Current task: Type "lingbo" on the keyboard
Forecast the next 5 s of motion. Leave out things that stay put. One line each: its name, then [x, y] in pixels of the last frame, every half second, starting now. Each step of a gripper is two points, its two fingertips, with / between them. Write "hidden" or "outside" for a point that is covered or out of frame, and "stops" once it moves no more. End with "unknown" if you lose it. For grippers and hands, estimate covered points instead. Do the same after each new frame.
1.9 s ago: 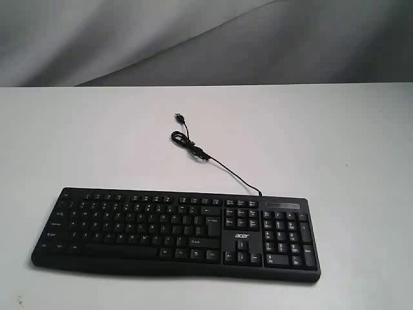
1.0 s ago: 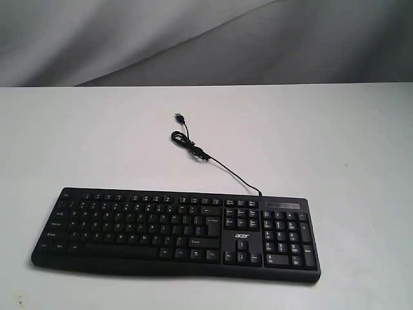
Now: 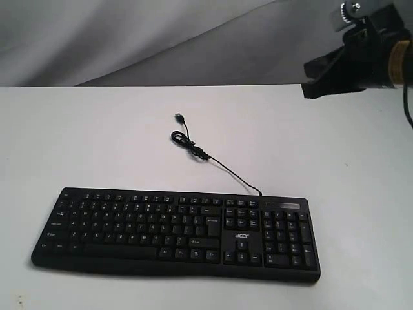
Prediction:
robot's right gripper: [298, 60]/[298, 60] [343, 31]/[343, 31] [173, 159]/[173, 159] [138, 216]/[138, 216] [143, 217]/[143, 217] [143, 224]/[143, 224] [144, 226]/[144, 226] [144, 214]/[144, 214] [131, 207]/[131, 207] [134, 210]/[134, 210] [134, 206]/[134, 206]

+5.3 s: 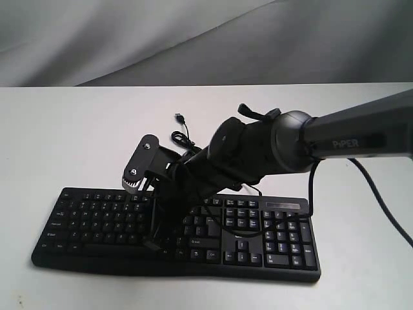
robot's right gripper: [134, 206]/[134, 206] [133, 206]/[133, 206] [116, 224]/[116, 224] [111, 229]/[111, 229] [111, 230]/[111, 230] [106, 224]/[106, 224] [91, 220]/[91, 220] [93, 218]/[93, 218] [94, 220]/[94, 220] [94, 221]/[94, 221] [93, 231]/[93, 231]

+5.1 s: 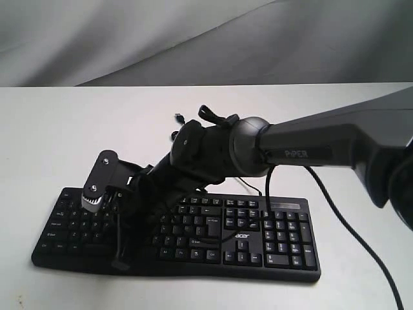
robot's right gripper: [93, 231]/[93, 231] [97, 231]/[97, 231] [97, 232]/[97, 232] [110, 210]/[110, 210] [141, 201]/[141, 201] [143, 206]/[143, 206] [144, 210]/[144, 210] stops

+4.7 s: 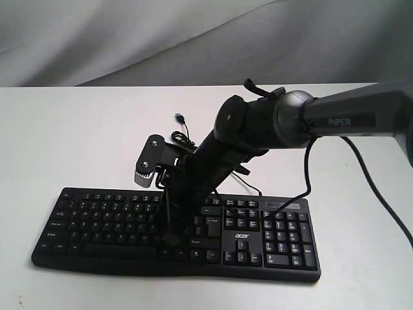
robot's right gripper: [144, 216]/[144, 216] [144, 212]/[144, 212] [143, 208]/[143, 208] [146, 78]/[146, 78] outside outside outside outside outside outside outside

